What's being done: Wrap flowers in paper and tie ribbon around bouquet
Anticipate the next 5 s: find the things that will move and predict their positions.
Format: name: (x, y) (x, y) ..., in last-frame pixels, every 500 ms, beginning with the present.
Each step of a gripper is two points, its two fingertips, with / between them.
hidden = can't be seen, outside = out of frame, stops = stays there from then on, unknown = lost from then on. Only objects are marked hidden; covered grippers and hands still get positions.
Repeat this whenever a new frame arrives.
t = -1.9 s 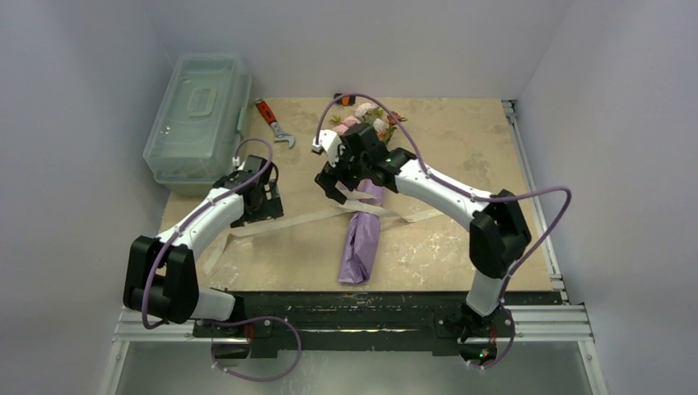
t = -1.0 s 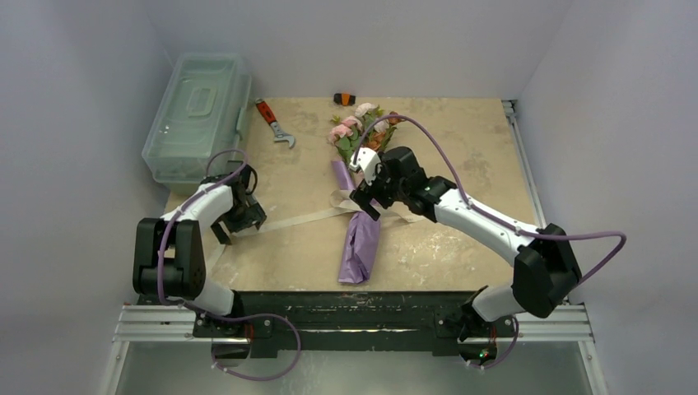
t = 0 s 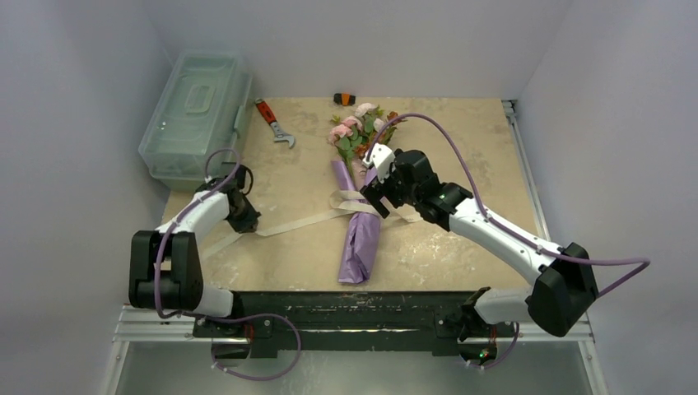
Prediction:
cream ribbon: (328, 215) (347, 203) (361, 195) (368, 189) stops
robot's left gripper: (255, 229)/(255, 229) (301, 142)/(301, 142) (366, 104)/(366, 104) (397, 96)/(397, 96) (398, 92)/(398, 92) (391, 98)/(391, 98) stops
robot's right gripper: (374, 200)/(395, 176) (371, 200)/(391, 178) (375, 209)/(390, 185) (373, 216)/(383, 188) (365, 212)/(373, 186) (362, 205)/(368, 186) (361, 197)/(369, 180) (362, 202)/(370, 185) (358, 202)/(368, 181) (357, 203)/(365, 187) (362, 195)/(363, 193)

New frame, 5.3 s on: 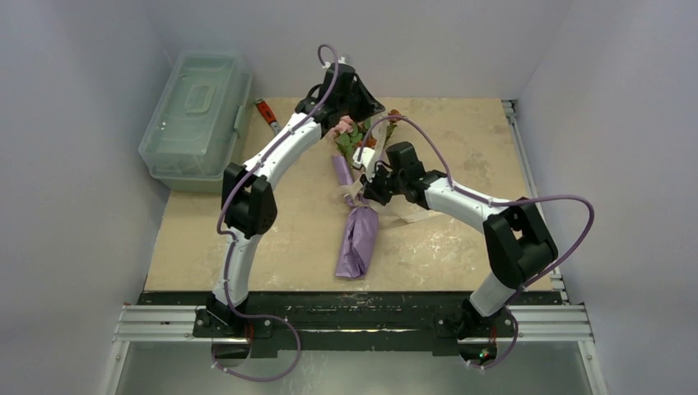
robot's left gripper: (383, 106)/(383, 106) (377, 112)/(377, 112) (368, 129)/(382, 119) (339, 125)/(362, 121) (313, 149)/(328, 168) (348, 163)/(351, 190) (360, 172)/(362, 195) (366, 176)/(368, 192) (368, 183)/(368, 183) (369, 191)/(369, 191) (366, 199)/(366, 199)
robot's right gripper: (364, 195)/(364, 195) (365, 184)/(365, 184) (367, 184)/(367, 184) (367, 184)/(367, 184) (369, 189)/(369, 189) (369, 185)/(369, 185) (369, 185)/(369, 185) (369, 182)/(369, 182) (369, 183)/(369, 183) (372, 183)/(372, 183) (375, 186)/(377, 181)

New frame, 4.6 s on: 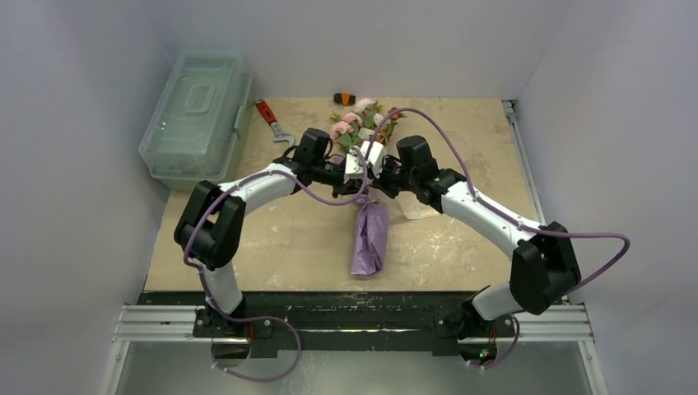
robot's left gripper: (369, 192)/(369, 192) (366, 203)/(366, 203) stops
robot's right gripper: (372, 183)/(372, 183) (377, 188)/(382, 178) (381, 202)/(389, 190) (366, 219)/(372, 208) (363, 213)/(371, 196) (369, 214)/(375, 198) (374, 229)/(377, 215) (371, 216)/(373, 203) (370, 214)/(372, 203) (367, 212)/(368, 202) (365, 209)/(366, 200)

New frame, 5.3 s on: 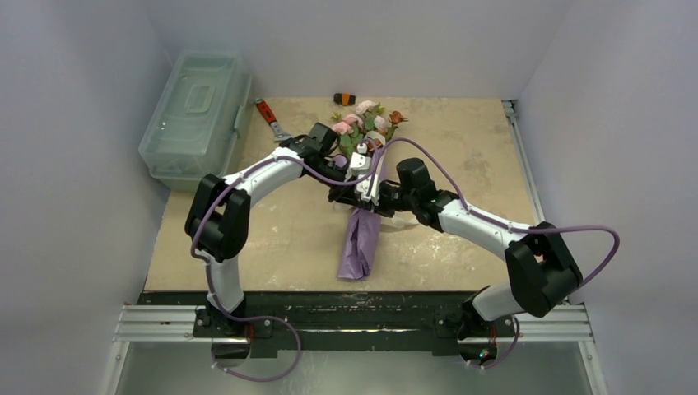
cream ribbon: (376, 197) (376, 197) (376, 197) (377, 198) (377, 199) (377, 199) (377, 199) (374, 200) (370, 199) (367, 199) (363, 210)
robot's left gripper: (364, 206)/(364, 206) (364, 206)/(364, 206) (364, 206)/(364, 206) (362, 194)/(360, 218) (349, 194)/(352, 221) (355, 209)/(355, 209) (355, 203)/(355, 203) (354, 198)/(354, 198) (344, 185)/(344, 185) (329, 176)/(329, 176) (304, 209)/(304, 209)
robot's right gripper: (363, 207)/(363, 201) (364, 206)/(365, 201) (366, 203)/(366, 203) (368, 207)/(368, 207) (369, 212)/(369, 212) (370, 207)/(370, 207) (375, 214)/(375, 214) (382, 228)/(382, 228) (390, 235)/(390, 235) (400, 228)/(400, 228) (401, 236)/(401, 236)

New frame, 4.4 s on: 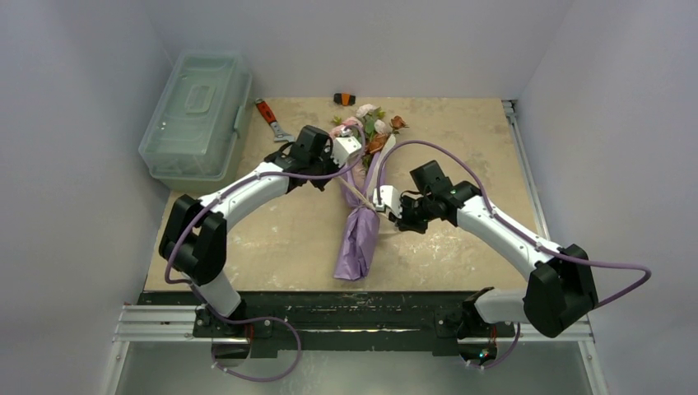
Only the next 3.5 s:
cream ribbon: (368, 197) (364, 208) (361, 217) (358, 218) stops
robot's left gripper: (331, 177)/(331, 177) (306, 207)/(306, 207) (301, 213)/(301, 213) (298, 213)/(298, 213) (286, 195)/(307, 209) (271, 161)/(302, 170) (261, 156)/(292, 148) (240, 196)/(270, 185)
robot's right gripper: (400, 229)/(400, 229) (401, 236)/(401, 236) (400, 237)/(400, 237) (410, 249)/(410, 249) (402, 243)/(408, 223) (384, 197)/(403, 168) (387, 176)/(409, 166) (395, 198)/(415, 195)

